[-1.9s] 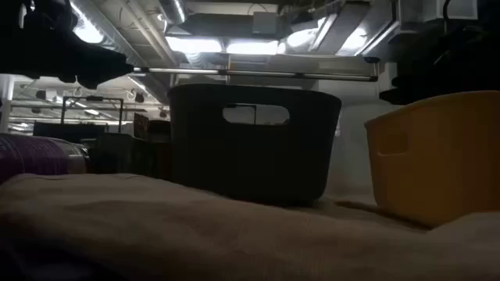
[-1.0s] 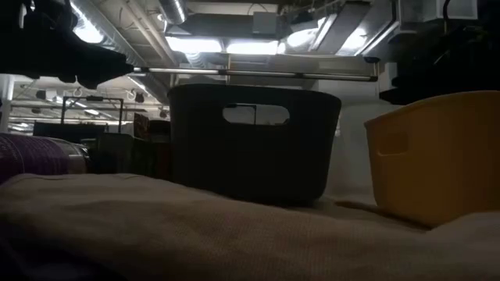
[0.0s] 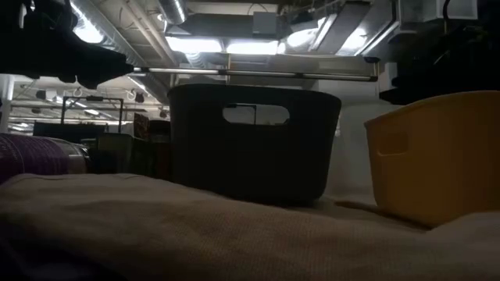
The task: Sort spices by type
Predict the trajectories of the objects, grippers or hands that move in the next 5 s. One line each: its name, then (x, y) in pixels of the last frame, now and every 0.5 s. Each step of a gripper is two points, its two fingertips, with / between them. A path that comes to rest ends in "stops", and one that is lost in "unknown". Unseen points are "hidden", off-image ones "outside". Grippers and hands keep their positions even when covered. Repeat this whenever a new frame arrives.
robot's left gripper: (133, 69)/(127, 61) (133, 69)/(127, 61) (133, 70)/(127, 60) (133, 55)/(131, 36) (139, 42)/(141, 22) (161, 12)/outside (143, 66)/(158, 52) (135, 104)/(154, 98) (135, 131)/(155, 129) (131, 145)/(152, 146) (140, 145)/(147, 146)

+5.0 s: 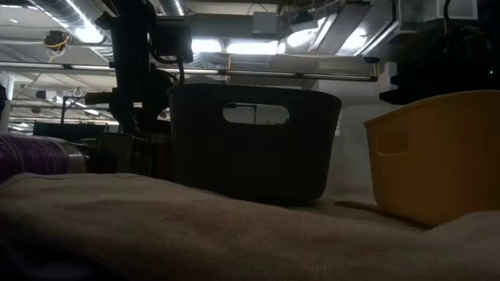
dark red spice box: (142, 134) (150, 126) (158, 117) (163, 114) hidden hidden hidden hidden hidden hidden hidden
robot's left gripper: (140, 145)/(147, 146) (149, 137)/(150, 137) (169, 105)/(169, 105) (166, 117)/(166, 117) (175, 145)/(175, 145) (175, 147)/(175, 147) (175, 147)/(175, 147) (174, 146)/(179, 146) (175, 142)/(183, 143) (180, 129)/(187, 130) (187, 126)/(194, 126)

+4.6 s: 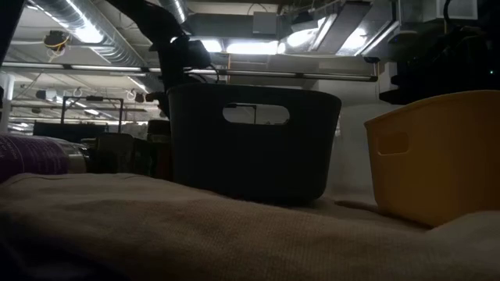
robot's left gripper: (179, 127)/(186, 128) (192, 126)/(199, 125) (213, 121)/(220, 116) (216, 117)/(219, 108) (196, 116)/(192, 109) (194, 118)/(192, 111) (194, 124)/(191, 118) (196, 137)/(194, 132) (197, 147)/(195, 144) (197, 146)/(195, 144) (207, 123)/(207, 118)

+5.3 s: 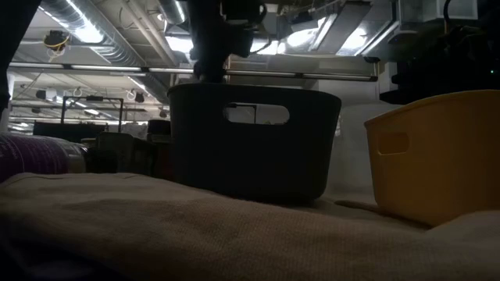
robot's left gripper: (217, 103)/(219, 96) (212, 105)/(218, 101) (207, 115)/(215, 112) (202, 141)/(210, 140) (198, 145)/(206, 146) (198, 145)/(208, 146) (198, 145)/(208, 146) (197, 144)/(209, 145) (209, 133)/(220, 132) (231, 122)/(239, 119) (251, 115)/(256, 110)

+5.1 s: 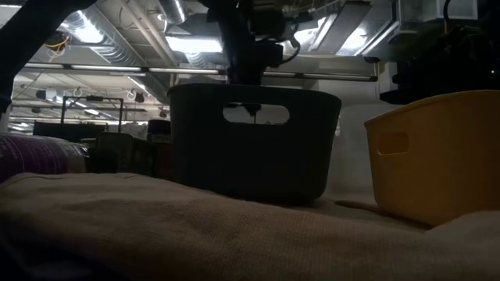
robot's left gripper: (254, 117)/(257, 113) (251, 148)/(252, 149) (251, 164)/(251, 166) (252, 169)/(252, 173) (252, 171)/(253, 174) (254, 169)/(255, 171) (253, 171)/(253, 174) (250, 173)/(252, 175) (248, 173)/(248, 175) (254, 171)/(255, 173) (266, 155)/(269, 156)

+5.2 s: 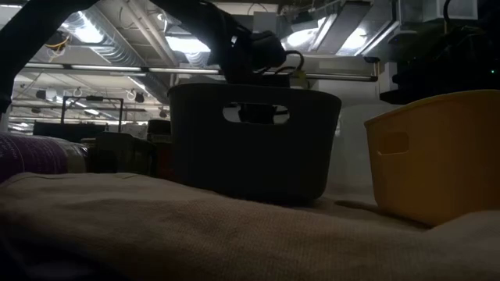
spice jar with white lid: hidden (279, 128) (300, 113) (327, 94) (334, 89) (334, 91) (334, 92) (334, 93) (334, 95) (339, 100) (357, 105)
robot's left gripper: (273, 147)/(276, 147) (288, 127)/(292, 126) (314, 104)/(318, 103) (336, 84)/(340, 85) (341, 81)/(344, 82) (342, 80)/(345, 81) (342, 80)/(346, 81) (339, 80)/(344, 82) (328, 67)/(333, 69) (281, 56)/(283, 53) (274, 62)/(277, 60)
robot's right gripper: (395, 80)/(383, 98) (383, 75)/(384, 100) (383, 48)/(384, 83) (359, 48)/(366, 83) (338, 62)/(350, 96) (330, 74)/(344, 104) (329, 74)/(337, 95) (329, 75)/(337, 96) (329, 80)/(338, 99) (338, 80)/(349, 93) (356, 110)/(370, 115)

